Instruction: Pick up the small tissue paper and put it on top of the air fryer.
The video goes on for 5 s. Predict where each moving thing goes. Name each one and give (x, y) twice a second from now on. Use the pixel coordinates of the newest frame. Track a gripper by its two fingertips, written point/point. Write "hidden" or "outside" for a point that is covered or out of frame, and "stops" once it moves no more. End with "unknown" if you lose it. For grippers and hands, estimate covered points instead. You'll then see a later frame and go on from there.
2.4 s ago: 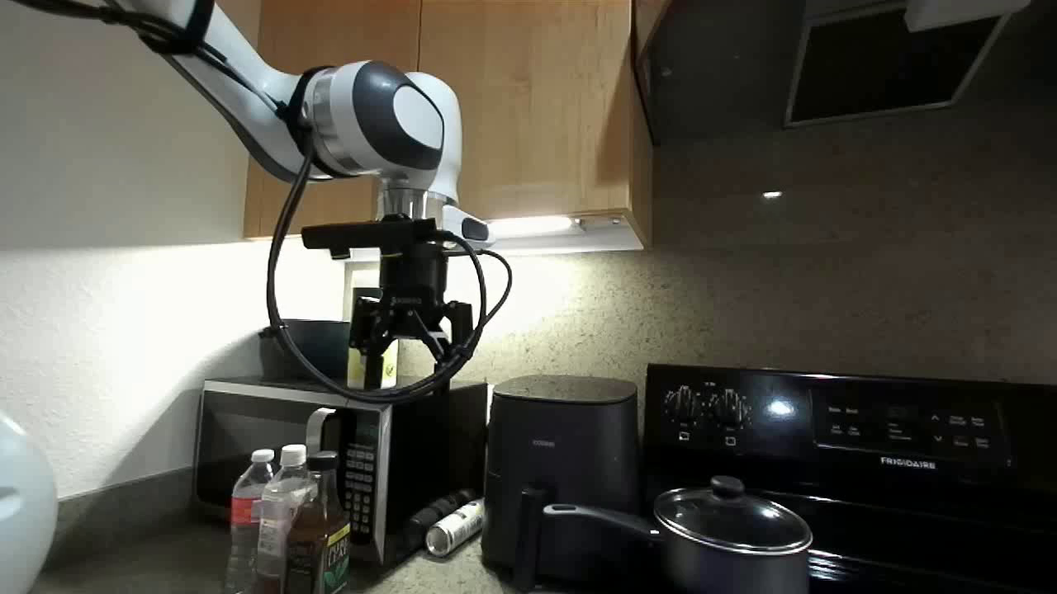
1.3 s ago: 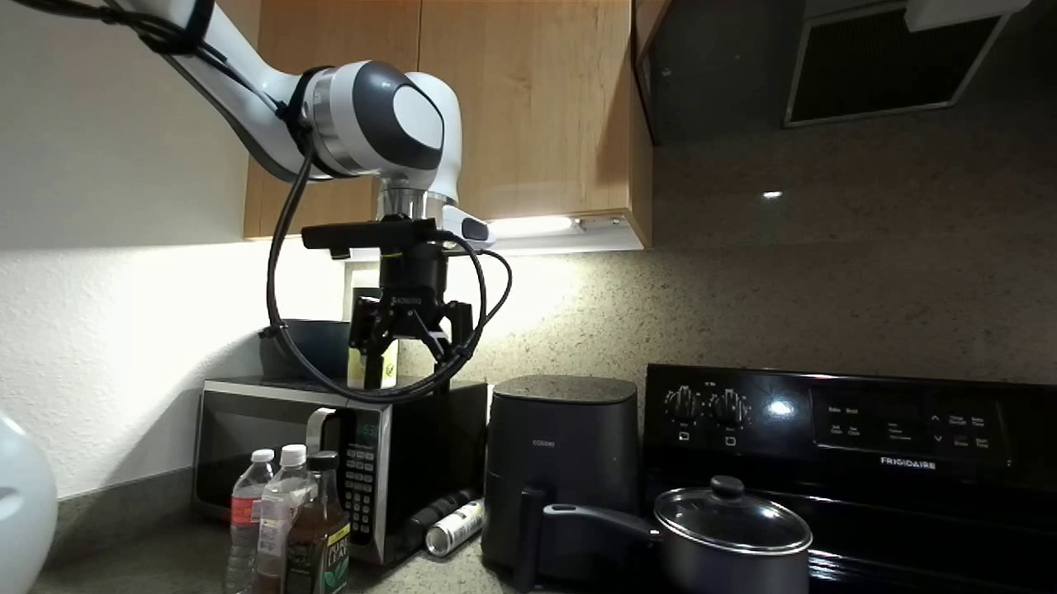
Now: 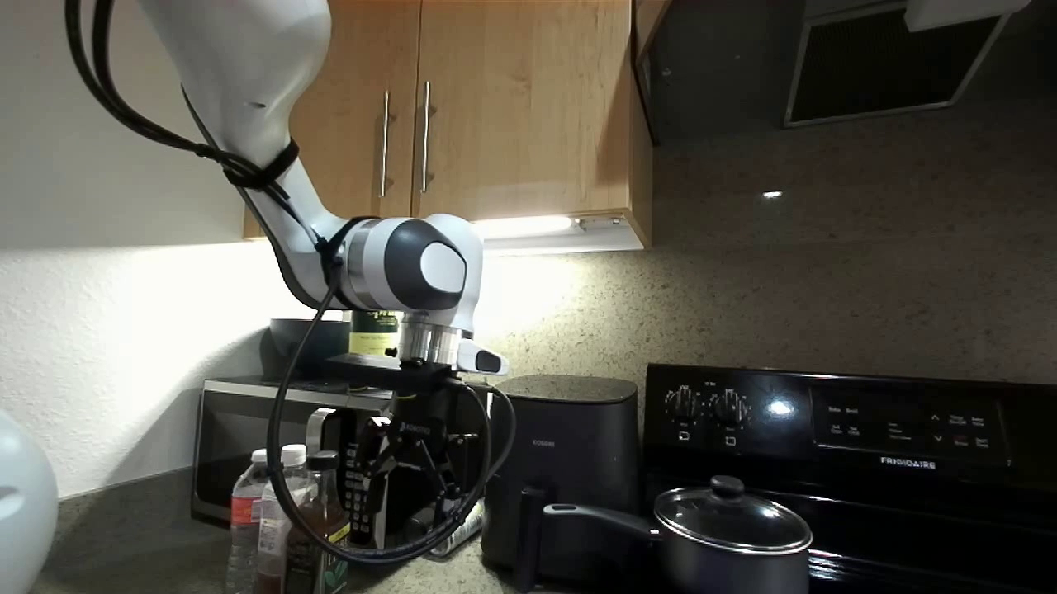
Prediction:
white tissue paper: hidden hidden hidden hidden hidden hidden hidden hidden hidden (429, 549) (442, 519)
gripper: (438, 535)/(376, 517) (432, 558)/(369, 538) outside/(355, 585) outside outside outside outside outside outside (424, 534)/(420, 533) (422, 540)/(418, 538)

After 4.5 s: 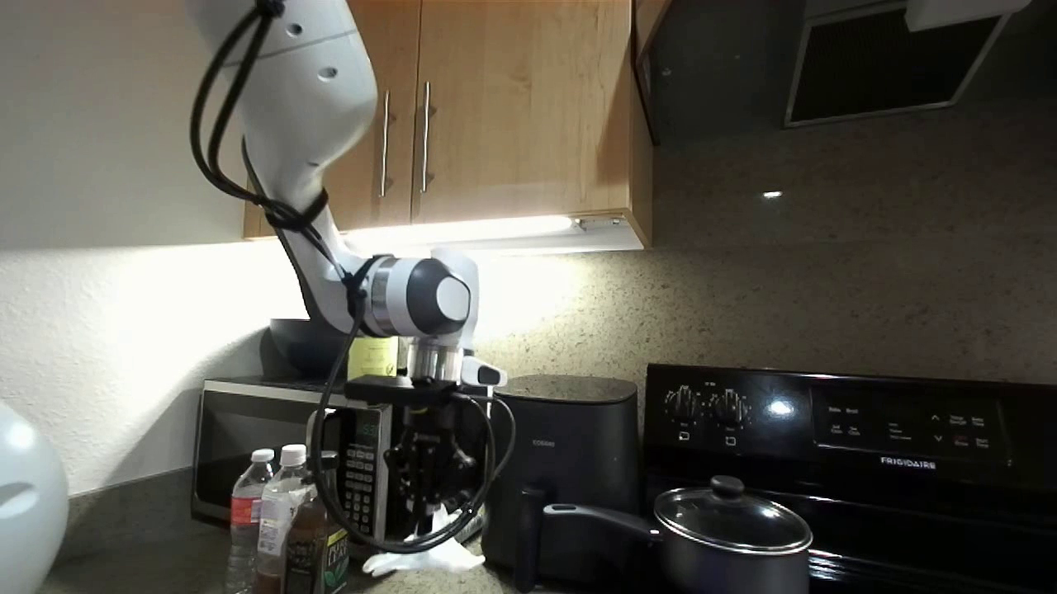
white tissue paper: (428, 551) (441, 521) (457, 488) (487, 438) (517, 388) (547, 356) (569, 383) (586, 387) (596, 387) (601, 386) (629, 381)
gripper: (423, 541)/(419, 540) (422, 539)/(418, 538) (455, 466)/(451, 466) (478, 378)/(475, 379) (491, 370)/(488, 370) (545, 336)/(542, 336) (567, 388)/(564, 388) (591, 392)/(589, 392) (596, 388)/(594, 388) (595, 389)/(593, 390) (635, 376)/(633, 377)

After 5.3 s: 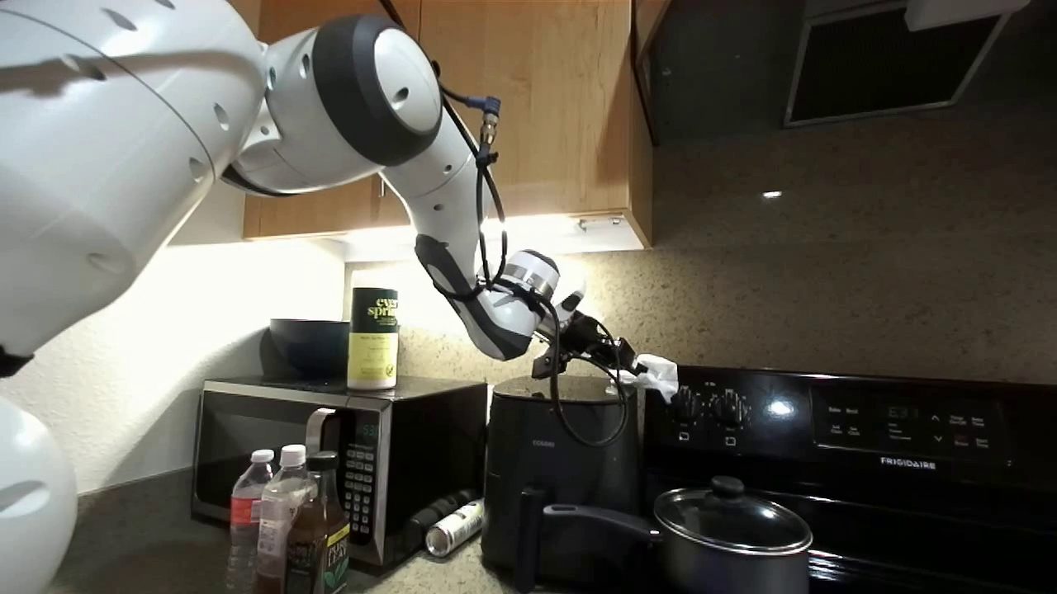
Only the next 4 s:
white tissue paper: (652, 376) (602, 374) (561, 378) (546, 377) (536, 371) stops
gripper: (645, 373)/(644, 373) (603, 369)/(601, 370) (548, 374)/(546, 374) (530, 375)/(528, 374) (514, 374)/(511, 373) (513, 353)/(509, 353) (507, 369)/(504, 368) (516, 354)/(513, 354) (523, 337)/(504, 337)

